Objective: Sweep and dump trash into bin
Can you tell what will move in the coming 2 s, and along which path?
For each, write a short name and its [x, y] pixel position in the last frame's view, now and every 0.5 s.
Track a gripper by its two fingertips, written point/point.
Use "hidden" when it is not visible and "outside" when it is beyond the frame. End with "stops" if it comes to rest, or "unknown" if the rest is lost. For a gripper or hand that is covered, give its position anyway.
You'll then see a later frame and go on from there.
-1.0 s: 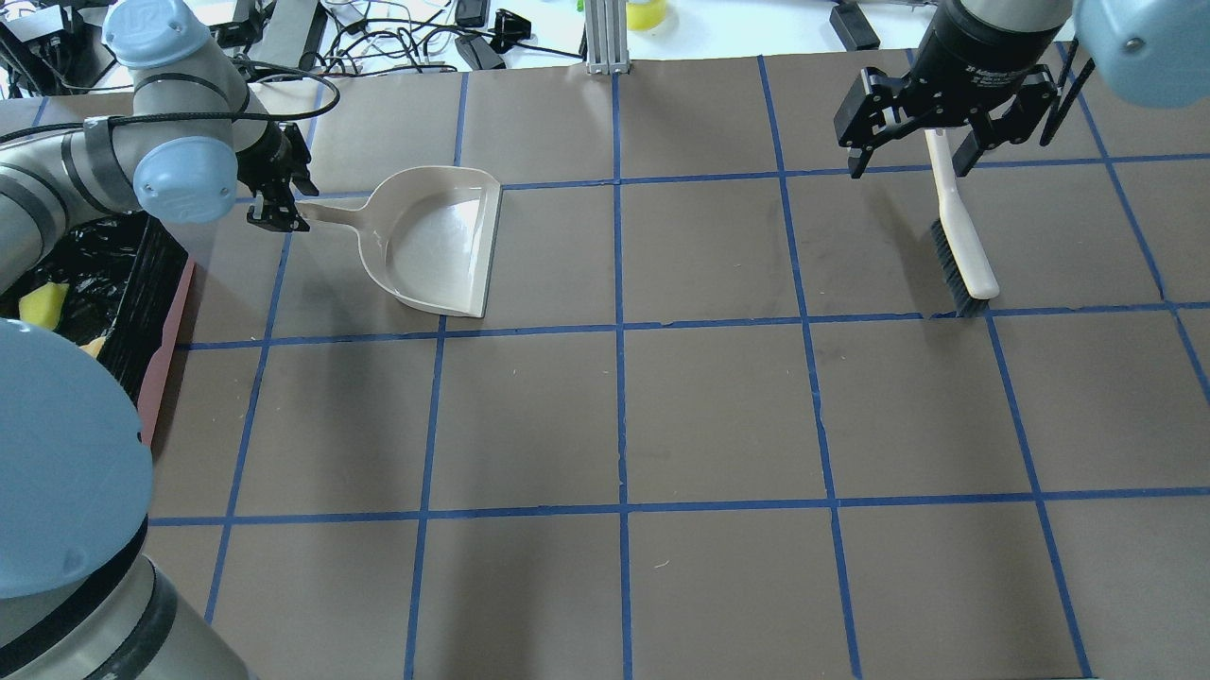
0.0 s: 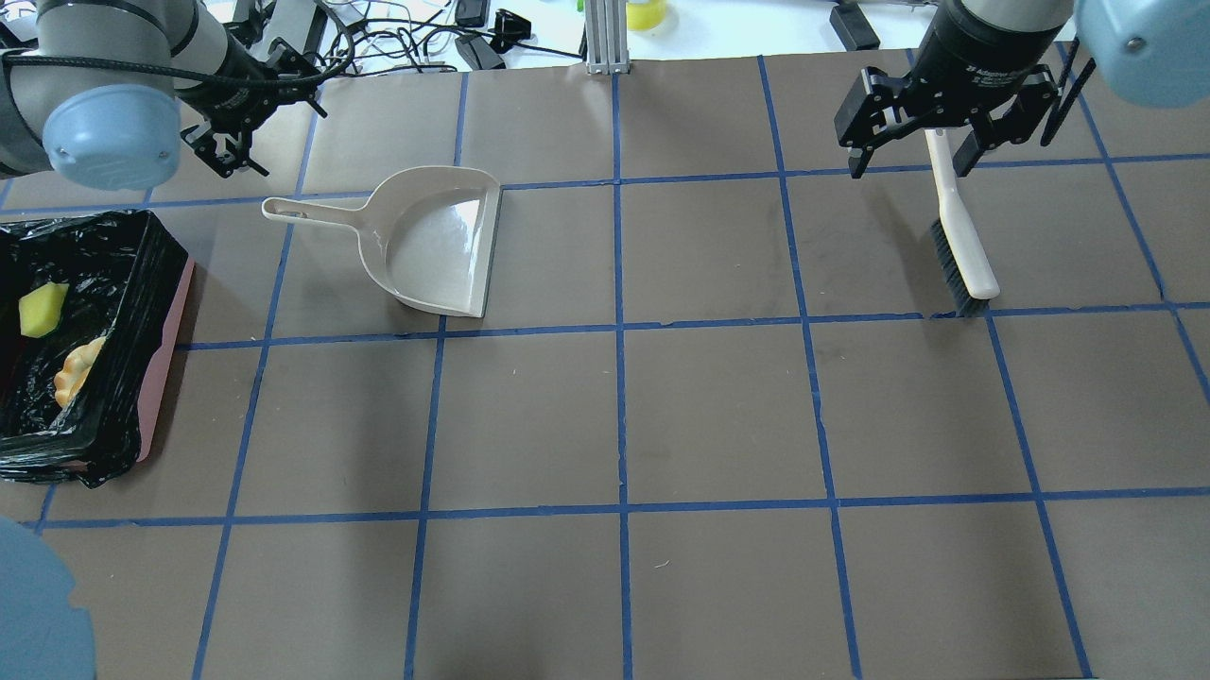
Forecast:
robot's left gripper: [268, 171]/[320, 119] [278, 179]/[350, 148] [270, 193]/[348, 171] [222, 204]/[312, 192] [246, 218]/[337, 212]

